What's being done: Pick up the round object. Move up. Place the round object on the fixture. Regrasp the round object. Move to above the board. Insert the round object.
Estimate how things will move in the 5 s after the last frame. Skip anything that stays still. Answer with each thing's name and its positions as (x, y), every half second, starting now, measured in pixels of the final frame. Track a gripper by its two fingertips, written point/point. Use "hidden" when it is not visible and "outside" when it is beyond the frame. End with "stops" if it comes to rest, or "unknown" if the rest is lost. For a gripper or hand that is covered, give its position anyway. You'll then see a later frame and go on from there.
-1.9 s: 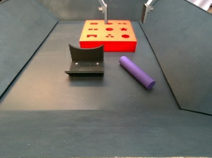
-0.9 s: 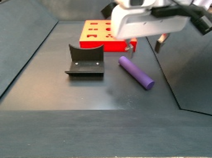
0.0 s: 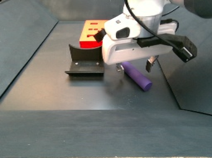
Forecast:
purple cylinder: (134, 74) (134, 74) (134, 73) (133, 73) (135, 65) (138, 51) (141, 36) (139, 22) (122, 23) (108, 22) (96, 15)
gripper: (123, 76)/(145, 71) (127, 78)/(141, 75) (129, 78)/(139, 76) (128, 77)/(138, 74) (129, 70)/(139, 68) (130, 58)/(141, 56) (133, 41)/(146, 39) (130, 27)/(143, 26) (113, 27)/(126, 27) (101, 28)/(113, 28) (89, 21)/(102, 21)

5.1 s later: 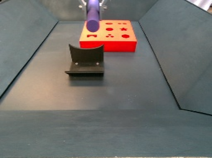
purple cylinder: (93, 14) (87, 12) (85, 10) (86, 21) (86, 42) (86, 45) (85, 47) (85, 49) stops
gripper: (87, 19)/(100, 19) (78, 16)/(91, 17) (79, 14)/(92, 14) (80, 25)/(92, 25) (80, 47)/(91, 46) (80, 54)/(91, 54) (73, 51)/(96, 51) (69, 35)/(95, 35) (66, 14)/(94, 14) outside outside

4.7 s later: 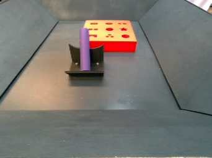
purple cylinder: (85, 49) (85, 49) (85, 49) (85, 49) (85, 49) (85, 49) (85, 49) (85, 49) (86, 44) (87, 34) (90, 18)
gripper: outside outside outside outside outside outside (71, 11)/(98, 9) (73, 30)/(98, 29) (81, 39)/(91, 38) (82, 23)/(93, 22) (85, 3)/(96, 2)

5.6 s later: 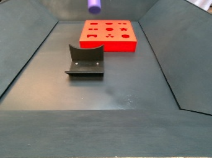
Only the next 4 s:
purple cylinder: (94, 0) hidden hidden hidden hidden hidden (108, 10) (108, 13) (109, 16)
gripper: outside outside outside outside outside outside outside (104, 1)/(113, 1) (104, 10)/(113, 10)

